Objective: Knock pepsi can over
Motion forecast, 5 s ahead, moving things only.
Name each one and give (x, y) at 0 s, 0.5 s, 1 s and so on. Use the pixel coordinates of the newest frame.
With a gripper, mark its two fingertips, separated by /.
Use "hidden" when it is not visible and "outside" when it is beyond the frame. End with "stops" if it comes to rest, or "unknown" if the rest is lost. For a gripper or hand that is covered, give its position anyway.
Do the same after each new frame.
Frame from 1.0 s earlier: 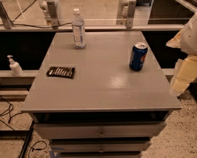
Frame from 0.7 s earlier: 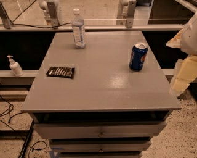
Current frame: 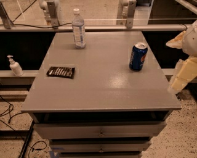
blue pepsi can: (138, 57) (138, 57) (138, 57) (138, 57) (138, 57) (138, 57) (138, 57) (135, 57) (127, 57) (119, 60) (106, 68)
robot gripper: (171, 91)/(167, 44) (164, 85)/(163, 45) (160, 82)/(161, 45) (157, 79)/(160, 45) (153, 77)/(158, 45) (146, 69)/(155, 43) (138, 66)/(147, 43) (127, 64)/(138, 43) (114, 61)/(128, 40) (108, 58)/(124, 37) (110, 60)/(127, 39)

